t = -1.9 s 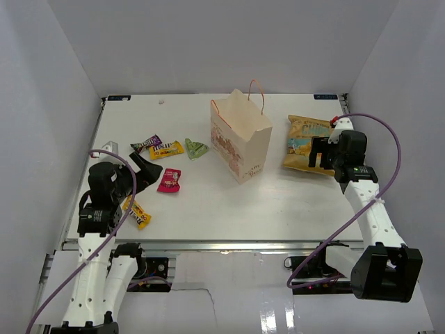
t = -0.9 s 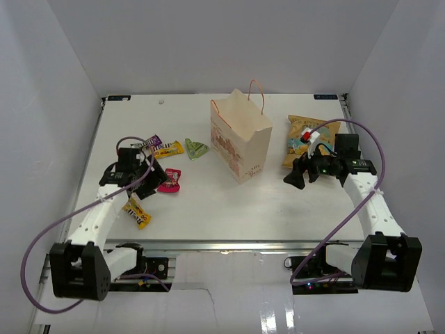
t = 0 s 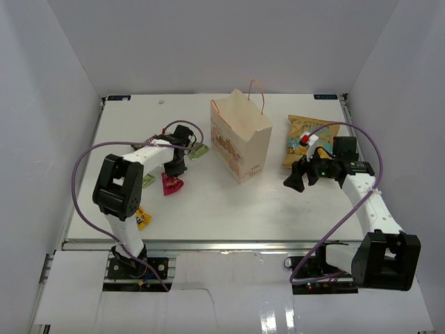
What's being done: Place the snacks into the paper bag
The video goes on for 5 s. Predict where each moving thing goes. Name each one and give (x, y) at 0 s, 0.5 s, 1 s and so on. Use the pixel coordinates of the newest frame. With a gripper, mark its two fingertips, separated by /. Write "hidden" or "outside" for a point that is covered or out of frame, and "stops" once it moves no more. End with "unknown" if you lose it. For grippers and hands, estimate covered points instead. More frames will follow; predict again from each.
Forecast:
red snack packet: (171, 183) (188, 129) (224, 108) (232, 99) (216, 100) (230, 83) (238, 115) hidden hidden hidden hidden
robot's left gripper: (172, 176)/(175, 176) (186, 119)/(188, 118) (235, 82)/(236, 81) (238, 84)/(240, 84) (204, 93)/(206, 92) (228, 72)/(230, 71) (242, 93)/(246, 93) (228, 93)/(246, 92) (154, 164)/(171, 157) (137, 196)/(152, 179) (122, 184)/(133, 171)
robot's right gripper: (284, 183)/(296, 170) (284, 182)/(296, 169) (284, 182)/(296, 168) (284, 184)/(296, 170) (284, 185)/(296, 171) (283, 185)/(295, 171) (283, 185)/(295, 171) (274, 199)/(278, 179) (252, 224)/(242, 201) (202, 211)/(203, 190) (155, 217)/(165, 201)

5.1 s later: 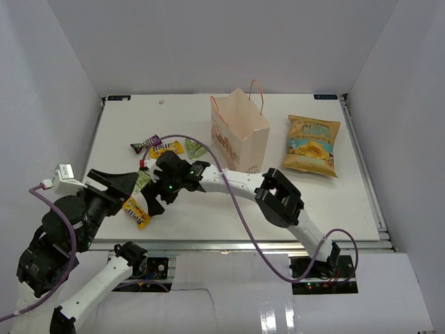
yellow M&M's packet: (136, 212) (136, 212) (136, 212) (138, 210) (159, 179) (186, 132) (224, 131) (241, 137) stops
robot's left gripper: (125, 185)/(137, 172) (133, 192)/(144, 180) (134, 193)/(145, 181) (136, 197)/(147, 184) (135, 192)/(145, 181) (150, 181)/(164, 172) (162, 186)/(178, 176) (163, 185)/(180, 174) (168, 176)/(184, 167) (173, 186)/(187, 176) (173, 187)/(187, 177)
robot's right gripper: (149, 215)/(161, 200) (133, 218)/(146, 205) (132, 216)/(144, 204) (135, 211)/(139, 207) (157, 179)/(158, 177) (192, 128)/(193, 125) (242, 108)/(244, 105) (248, 113)/(261, 99) (302, 124)/(325, 118) (324, 122)/(344, 127) (322, 124)/(339, 132)

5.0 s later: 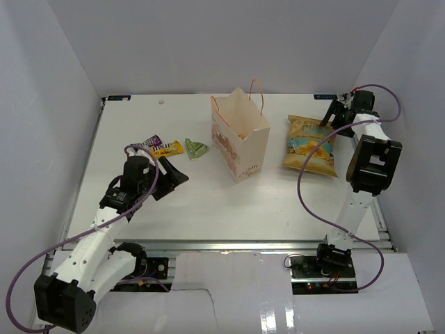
yellow and teal chips bag: (311, 145) (310, 149) (315, 162) (319, 168) (313, 188) (302, 205) (298, 208) (286, 210) (265, 190) (250, 126) (221, 74)
robot's left gripper: (173, 187)/(187, 177) (175, 189)/(189, 179) (176, 188)/(189, 177) (193, 176)/(203, 171) (229, 178)/(240, 179) (265, 190)/(279, 196) (279, 198)/(285, 201) (273, 202)/(273, 202) (252, 186)/(252, 186) (232, 125)/(233, 125) (208, 84)/(208, 84)
robot's right gripper: (321, 125)/(339, 133) (315, 133)/(323, 138) (319, 139)/(320, 139) (315, 140)/(316, 140) (305, 165)/(305, 165) (291, 187)/(292, 187) (289, 188)/(289, 188) (287, 197)/(291, 177) (286, 188)/(291, 165) (297, 155)/(310, 133) (305, 147)/(322, 129)

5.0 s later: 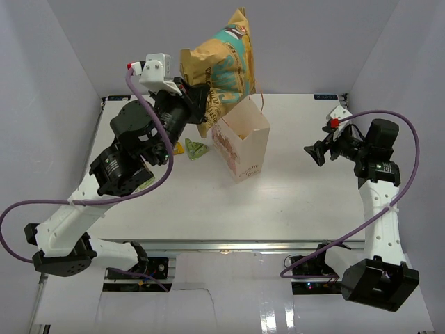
yellow and teal chips bag: (220, 73) (231, 83) (233, 96) (237, 110) (240, 113) (236, 111) (238, 114) (237, 119) (233, 128) stops
robot's left gripper: (208, 84)/(208, 84) (220, 90)/(220, 90) (222, 101)/(222, 101) (225, 116)/(226, 116) (229, 113)/(229, 113) (222, 112)/(225, 112) (222, 113)/(229, 112) (215, 111)/(230, 107) (208, 102)/(228, 97) (146, 157)/(165, 148) (151, 184)/(171, 174)
robot's right gripper: (305, 147)/(322, 128) (305, 149)/(322, 132) (304, 151)/(322, 135) (303, 152)/(321, 136) (303, 152)/(321, 137) (301, 154)/(318, 139) (296, 157)/(310, 139) (261, 153)/(270, 128) (244, 143)/(257, 117) (238, 186)/(238, 157) (223, 215)/(219, 192)

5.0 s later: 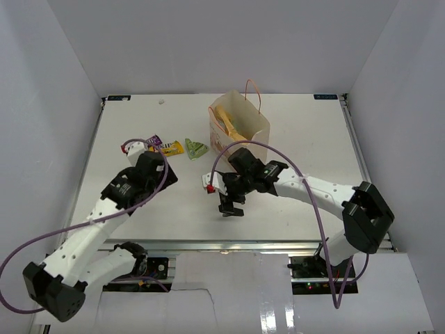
yellow M&M's packet: (166, 150) (166, 150) (166, 150) (167, 150) (167, 152) (169, 166) hidden hidden hidden (195, 176) (222, 110)
robot's left gripper: (151, 184)/(171, 174) (150, 171)/(158, 155) (156, 162)/(161, 148) (156, 158)/(159, 152) (159, 155)/(159, 155) (162, 166)/(162, 166) (172, 182)/(172, 182) (176, 182)/(176, 182) (175, 176)/(176, 173) (155, 147)/(164, 141) (144, 175)/(157, 164)
robot's right gripper: (223, 215)/(219, 192) (229, 215)/(223, 191) (235, 209)/(232, 186) (238, 212)/(234, 190) (237, 209)/(230, 185) (219, 195)/(217, 175) (188, 203)/(189, 180) (183, 195)/(183, 176) (181, 186)/(182, 178) (197, 190)/(196, 183) (222, 109)/(225, 101)

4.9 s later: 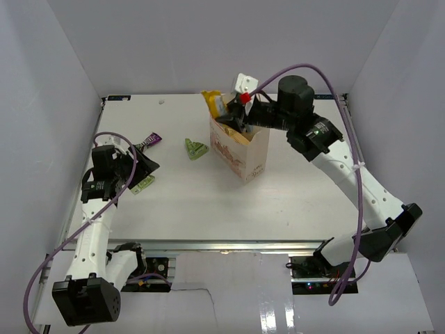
yellow M&M's packet: (219, 109) (236, 115) (245, 132) (247, 136) (247, 136) (247, 136) (247, 136) (247, 136) (247, 136) (247, 136) hidden
green snack packet: (138, 180) (138, 180) (138, 180) (138, 180) (140, 179) (158, 177) (185, 185) (188, 183) (190, 181) (191, 180) (193, 168)
robot's left gripper: (145, 175)/(158, 165) (142, 182)/(155, 170) (143, 186)/(152, 174) (140, 179)/(151, 170) (146, 175)/(146, 175) (168, 172)/(168, 172) (190, 186)/(190, 186) (191, 183)/(192, 183) (189, 175)/(189, 175) (188, 173)/(188, 166) (172, 146)/(180, 137)
robot's right gripper: (216, 118)/(218, 110) (235, 121)/(242, 112) (252, 125)/(263, 107) (266, 164)/(276, 148) (263, 175)/(268, 159) (252, 201)/(250, 183) (213, 200)/(215, 184) (188, 196)/(197, 179) (184, 184)/(190, 175) (189, 178)/(190, 176) (196, 168)/(196, 166)

